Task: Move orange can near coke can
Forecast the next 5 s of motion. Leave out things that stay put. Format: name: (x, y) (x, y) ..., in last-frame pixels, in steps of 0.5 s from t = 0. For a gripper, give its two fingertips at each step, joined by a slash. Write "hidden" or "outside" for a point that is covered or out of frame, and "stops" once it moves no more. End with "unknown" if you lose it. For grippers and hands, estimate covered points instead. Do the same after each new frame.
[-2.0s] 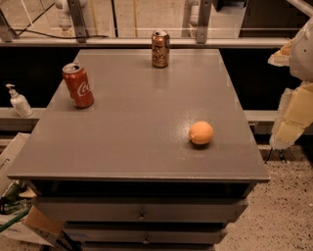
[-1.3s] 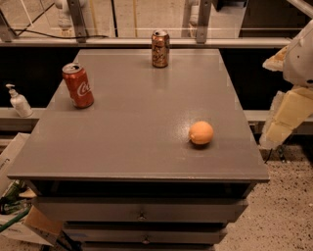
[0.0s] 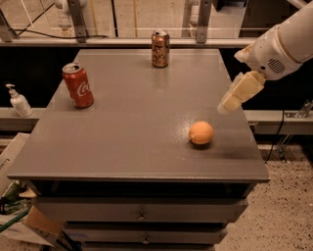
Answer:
orange can: (160, 49) (160, 49) (160, 49) (160, 49) (160, 49) (160, 49) (160, 49) (160, 49) (160, 49) (157, 49) (153, 50)
robot gripper: (222, 111)/(236, 55) (201, 105)/(217, 56) (183, 95)/(204, 52) (173, 82)/(198, 47) (168, 77)/(196, 46) (164, 77)/(194, 49) (161, 77)/(193, 51) (156, 69)/(188, 46) (150, 61)/(182, 40) (147, 58)/(173, 41) (145, 55)/(164, 42)

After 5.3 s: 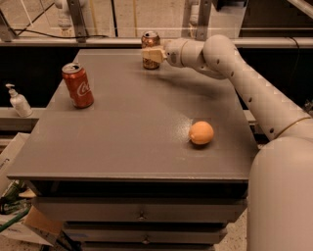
orange can: (151, 50) (150, 51) (146, 49) (139, 47) (127, 50) (116, 52) (107, 58) (101, 66) (99, 75) (100, 80) (99, 82)
robot gripper: (143, 53)/(157, 43) (144, 54)/(157, 46) (141, 53)/(154, 44) (135, 52)/(147, 41) (124, 55)/(135, 41) (114, 58)/(122, 42) (105, 64)/(114, 48) (99, 72)/(107, 56) (96, 80)/(105, 64) (97, 85)/(106, 69) (97, 88)/(107, 72)

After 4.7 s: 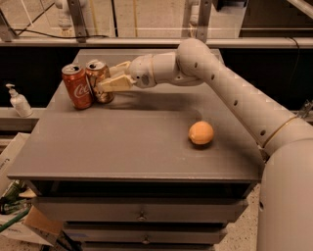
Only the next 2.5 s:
robot gripper: (97, 87)/(107, 71) (98, 88)/(107, 72) (99, 88)/(108, 73) (104, 98)/(118, 67) (120, 98)/(137, 63) (133, 95)/(152, 62)

